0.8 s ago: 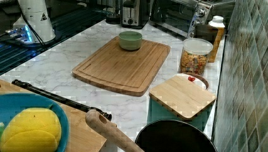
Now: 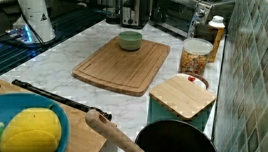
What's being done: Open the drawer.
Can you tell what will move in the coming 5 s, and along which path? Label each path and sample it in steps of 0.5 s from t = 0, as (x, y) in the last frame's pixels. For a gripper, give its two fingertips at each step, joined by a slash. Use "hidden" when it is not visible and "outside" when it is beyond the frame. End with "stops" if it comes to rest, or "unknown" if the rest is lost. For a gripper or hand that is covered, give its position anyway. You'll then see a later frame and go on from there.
black robot gripper: outside outside outside (68, 62)/(97, 53) (63, 72)/(91, 62) (58, 81)/(85, 72) (59, 93)/(85, 81) (59, 101)/(84, 90) (59, 106)/(83, 98) (56, 108)/(83, 99) (53, 109)/(81, 101)

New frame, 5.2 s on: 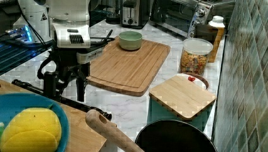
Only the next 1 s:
wooden drawer with black handle: (37, 127) (55, 111) (73, 95)
black robot gripper: (52, 110)/(80, 101) (73, 93)/(98, 86) (94, 77)/(115, 71)

